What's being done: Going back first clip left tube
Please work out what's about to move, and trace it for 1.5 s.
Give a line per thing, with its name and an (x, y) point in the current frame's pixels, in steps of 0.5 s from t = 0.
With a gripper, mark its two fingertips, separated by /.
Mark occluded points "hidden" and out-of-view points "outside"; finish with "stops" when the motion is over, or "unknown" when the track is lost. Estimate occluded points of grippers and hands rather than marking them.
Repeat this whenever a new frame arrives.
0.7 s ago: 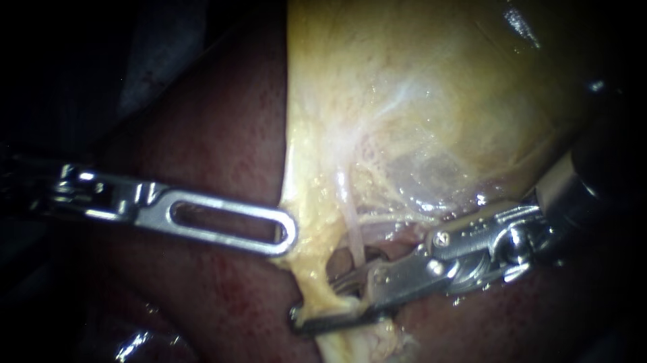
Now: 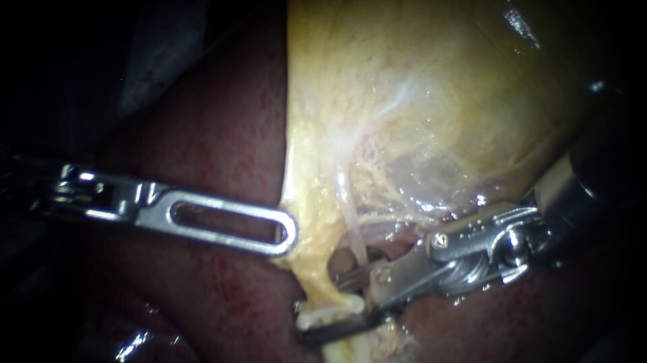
right gripper: (301, 338)/(298, 305) (308, 339)/(301, 283) (375, 297)/(363, 236) (442, 255)/(426, 189)

